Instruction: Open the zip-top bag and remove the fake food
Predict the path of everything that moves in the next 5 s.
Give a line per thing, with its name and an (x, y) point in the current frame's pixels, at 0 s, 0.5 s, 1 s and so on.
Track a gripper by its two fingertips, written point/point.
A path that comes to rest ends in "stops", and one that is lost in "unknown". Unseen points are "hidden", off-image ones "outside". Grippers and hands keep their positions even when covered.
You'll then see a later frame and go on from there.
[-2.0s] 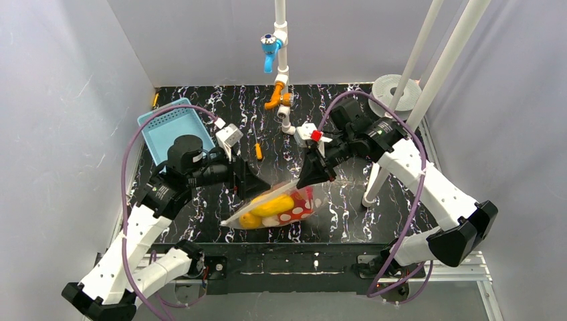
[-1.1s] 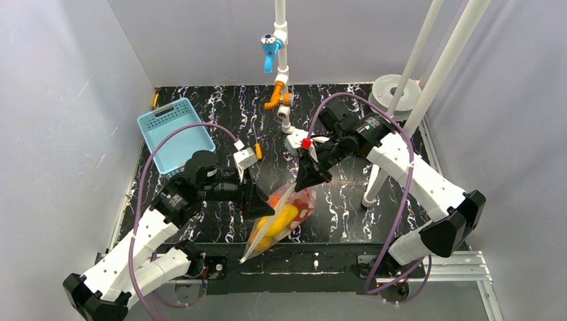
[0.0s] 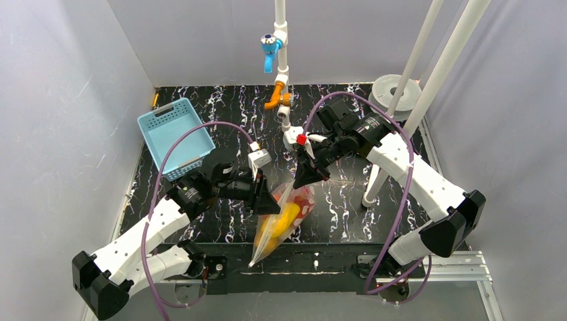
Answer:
clear zip-top bag with red polka-dot print: (283, 219) (281, 218) (282, 195) (279, 184) (276, 184) (278, 182) (291, 159) (294, 176) (295, 182) stops
yellow fake mango: (283, 220) (284, 218) (285, 196) (282, 184) (278, 179) (277, 176) (289, 156) (283, 176) (281, 187) stops
robot's left gripper: (281, 208)/(282, 211) (282, 207)/(282, 208) (279, 177)/(279, 177) (274, 165)/(274, 165) (270, 164)/(270, 164) (266, 165)/(266, 165) (270, 164)/(270, 164) (259, 179)/(265, 179) (257, 186)/(271, 190) (276, 190)/(290, 189) (270, 192)/(287, 187)
robot's right gripper: (293, 187)/(293, 187) (292, 185)/(292, 185) (292, 173)/(293, 153) (289, 168)/(297, 146) (282, 164)/(296, 151) (290, 152)/(290, 152) (296, 134)/(296, 134) (289, 153)/(289, 153) (283, 159)/(283, 159) stops

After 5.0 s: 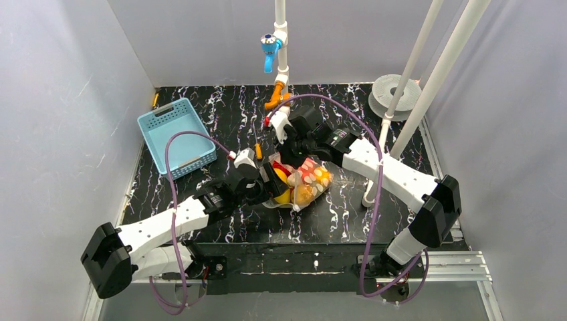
robot's left gripper: (270, 192)/(287, 187) (277, 180)/(291, 181) (271, 181)/(287, 180) (274, 179)/(289, 180) (274, 176)/(288, 179) (274, 181)/(287, 183) (275, 178)/(286, 180) (274, 180)/(284, 183) (275, 189)/(284, 191) (277, 194)/(285, 197) (277, 193)/(284, 198)

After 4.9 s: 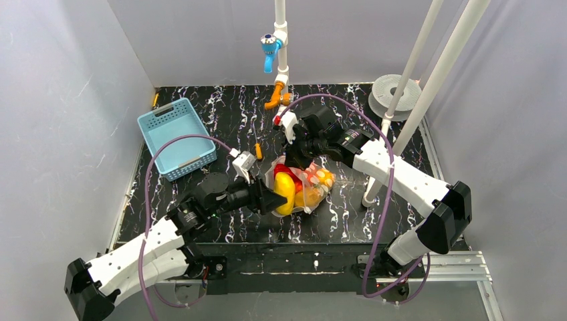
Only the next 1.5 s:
yellow fake mango: (284, 193) (263, 176) (245, 153) (221, 132)
robot's left gripper: (279, 194)/(286, 199) (259, 176)/(267, 182) (240, 155)/(250, 159) (218, 136)/(228, 135)

